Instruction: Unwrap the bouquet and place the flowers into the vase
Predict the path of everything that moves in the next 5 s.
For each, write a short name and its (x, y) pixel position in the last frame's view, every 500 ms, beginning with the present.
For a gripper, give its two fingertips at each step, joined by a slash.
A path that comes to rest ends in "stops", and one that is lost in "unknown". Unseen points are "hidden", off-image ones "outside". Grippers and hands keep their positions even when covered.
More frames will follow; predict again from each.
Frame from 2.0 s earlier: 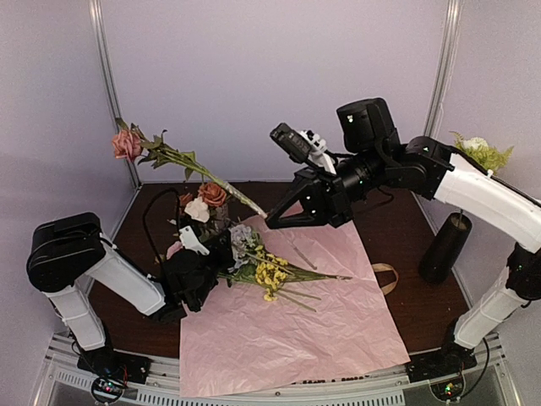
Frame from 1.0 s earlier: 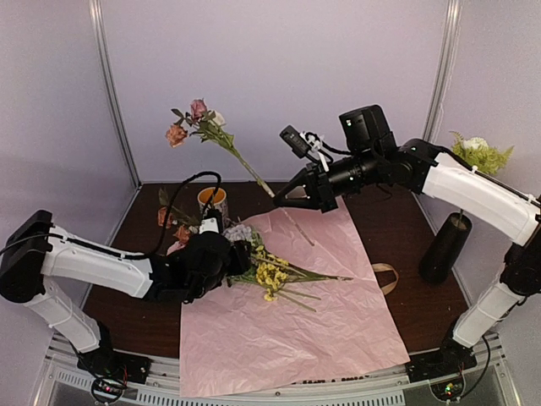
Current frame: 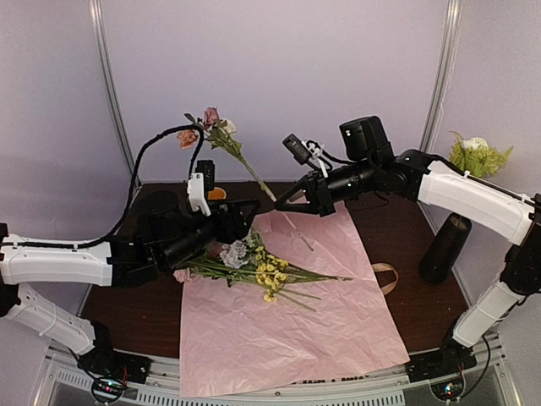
pink, white and orange rose stem: (237, 155) (238, 156) (232, 145) (227, 133) (241, 127) (264, 129) (271, 132) (290, 113) (381, 81) (466, 88) (473, 115)
robot's left gripper: (238, 201)/(258, 202) (259, 185)/(273, 184) (267, 179)/(268, 179) (258, 182)/(259, 182) (266, 192)/(266, 192) (287, 199)/(287, 199) (289, 200)/(290, 200) (284, 203)/(295, 209) (276, 209)/(288, 217) (278, 219)/(290, 228) (280, 225)/(291, 232)
robot's right gripper: (276, 206)/(276, 205) (276, 210)/(276, 210) (274, 212)/(275, 212) (267, 215)/(269, 214) (298, 160)/(297, 156) (273, 186)/(274, 181) (271, 178)/(272, 176) (278, 166)/(279, 166) (370, 106)/(370, 106) (456, 105)/(457, 106) (466, 141)/(467, 141)

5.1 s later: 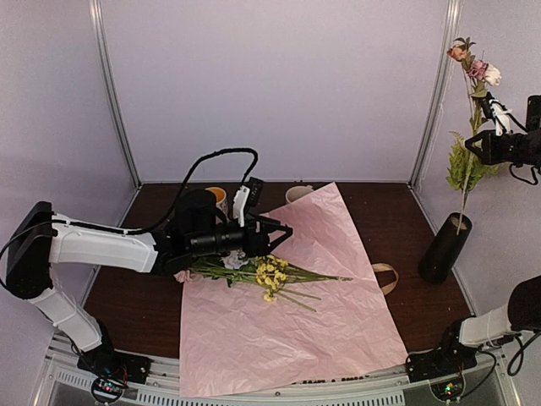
pink, white and orange rose stem: (473, 118) (481, 100) (470, 132) (458, 164) (451, 177) (455, 182) stops
green and white flower bunch: (470, 175) (473, 174) (473, 177) (472, 181) (472, 184) (474, 198) (477, 208) (477, 213) (476, 217) (476, 207) (474, 206)
robot's left gripper: (280, 225)/(291, 231) (283, 224)/(293, 230) (284, 224)/(294, 231) (285, 225)/(295, 231) (286, 226)/(295, 232) (286, 224)/(295, 230) (286, 223)/(295, 228) (284, 227)/(293, 232) (271, 231)/(281, 237) (260, 232)/(272, 238) (262, 236)/(274, 243)
robot's right gripper: (467, 144)/(468, 143) (474, 126)/(475, 126) (458, 161)/(459, 161) (449, 191)/(450, 190) (450, 197)/(457, 194) (455, 193)/(474, 185) (460, 188)/(485, 179) (465, 168)/(493, 156) (434, 212)/(439, 188) (405, 270)/(423, 243) (433, 256)/(459, 233)

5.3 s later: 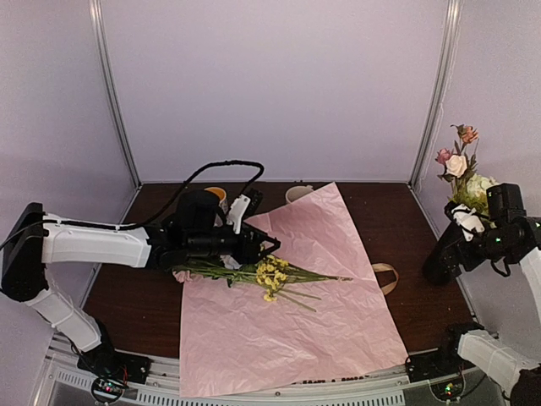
pink, white and orange rose stem: (456, 186) (455, 184) (453, 181) (455, 180) (458, 179) (453, 178) (459, 188) (459, 189) (455, 192) (446, 194) (440, 193)
green and white flower bunch: (473, 205) (469, 203) (465, 199) (466, 197) (469, 197) (469, 195) (470, 207) (468, 202) (467, 202) (463, 201) (457, 197)
robot's left gripper: (267, 237)/(279, 245) (271, 236)/(282, 244) (270, 235)/(282, 243) (270, 235)/(282, 243) (270, 235)/(282, 244) (271, 236)/(282, 244) (274, 238)/(285, 246) (275, 248)/(285, 255) (279, 249)/(289, 256) (284, 247)/(293, 254) (286, 251)/(295, 257)
robot's right gripper: (441, 260)/(469, 241) (451, 240)/(482, 231) (445, 230)/(475, 224) (444, 237)/(474, 231) (445, 238)/(474, 233) (445, 238)/(470, 234) (452, 234)/(482, 227) (454, 227)/(482, 221) (462, 243)/(483, 235) (457, 243)/(470, 233) (453, 237)/(465, 222)

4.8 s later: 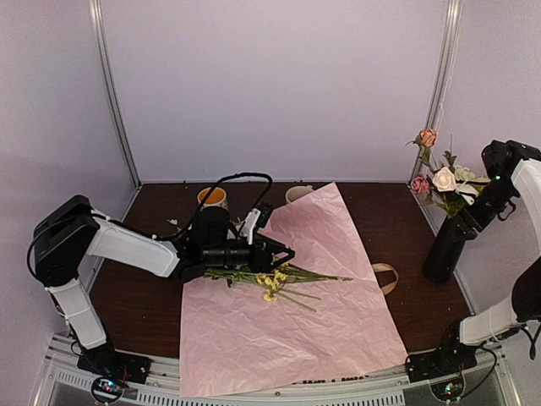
pink, white and orange rose stem: (440, 193) (440, 194) (441, 201) (438, 201) (430, 186) (391, 158) (369, 145) stops
black vase: (445, 248) (445, 248) (449, 249) (450, 250) (439, 238) (400, 208) (378, 192) stops
green and white flower bunch: (457, 197) (457, 197) (473, 208) (477, 208) (465, 194) (421, 165) (395, 150) (393, 151) stops
robot's left gripper: (285, 248)/(294, 254) (289, 250)/(297, 256) (290, 251)/(298, 256) (290, 252)/(298, 257) (290, 253)/(298, 257) (287, 244)/(295, 249) (278, 244)/(287, 249) (278, 245)/(287, 249) (271, 241)/(281, 245) (240, 225)/(253, 229) (209, 268)/(222, 271)
robot's right gripper: (452, 239)/(465, 226) (455, 238)/(466, 222) (455, 242)/(463, 225) (453, 243)/(460, 232) (450, 223)/(451, 222) (407, 164)/(407, 163) (386, 176)/(386, 175) (382, 168)/(387, 158) (403, 162)/(411, 141) (409, 228)/(413, 204) (333, 273)/(333, 263)

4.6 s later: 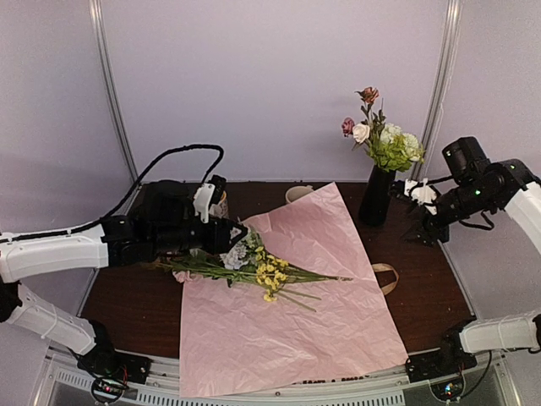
orange rose stem: (237, 271) (237, 271) (237, 271) (237, 271) (237, 271) (237, 271) (232, 264) (223, 251) (209, 210) (209, 201) (212, 202)
yellow flower bunch: (287, 275) (287, 275) (287, 275) (287, 275) (287, 275) (287, 275) (287, 274) (287, 273) (285, 271) (285, 275) (278, 282)
robot's left gripper: (234, 227)/(247, 231) (207, 269)/(220, 273) (193, 261)/(208, 260) (155, 255)/(171, 249) (148, 254)/(164, 248) (149, 256)/(165, 250) (152, 256)/(168, 251) (152, 256)/(168, 250) (161, 240)/(177, 237) (202, 209)/(219, 210) (223, 200)/(228, 200)
robot's right gripper: (400, 240)/(402, 218) (326, 272)/(326, 264) (286, 271)/(287, 264) (242, 270)/(243, 262) (242, 279)/(243, 272) (247, 274)/(249, 266) (250, 276)/(251, 272) (251, 276)/(251, 274) (240, 225)/(240, 224) (236, 233)/(236, 232) (240, 244)/(240, 243)

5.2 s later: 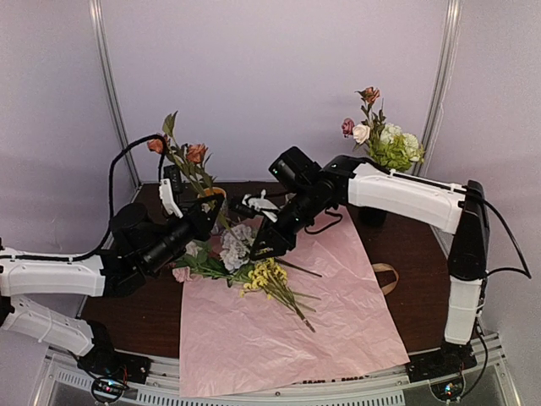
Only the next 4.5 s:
orange rose stem: (213, 201) (224, 193) (236, 185) (245, 177) (247, 171) (279, 145) (364, 84) (390, 72) (394, 76) (390, 98)
robot's left gripper: (221, 196)/(221, 196) (202, 183)/(202, 183) (245, 187)/(245, 187) (260, 187)/(260, 187) (260, 182)/(260, 182) (245, 177)/(256, 185) (249, 191)/(260, 199) (251, 192)/(264, 199) (256, 193)/(269, 200) (257, 196)/(270, 203)
robot's right gripper: (252, 257)/(255, 248) (316, 301)/(317, 289) (278, 194)/(279, 182) (250, 211)/(251, 204) (249, 205)/(249, 204) (282, 167)/(282, 167) (365, 92)/(365, 91) (387, 88)/(387, 88) (394, 84)/(394, 84) (386, 107)/(387, 107)

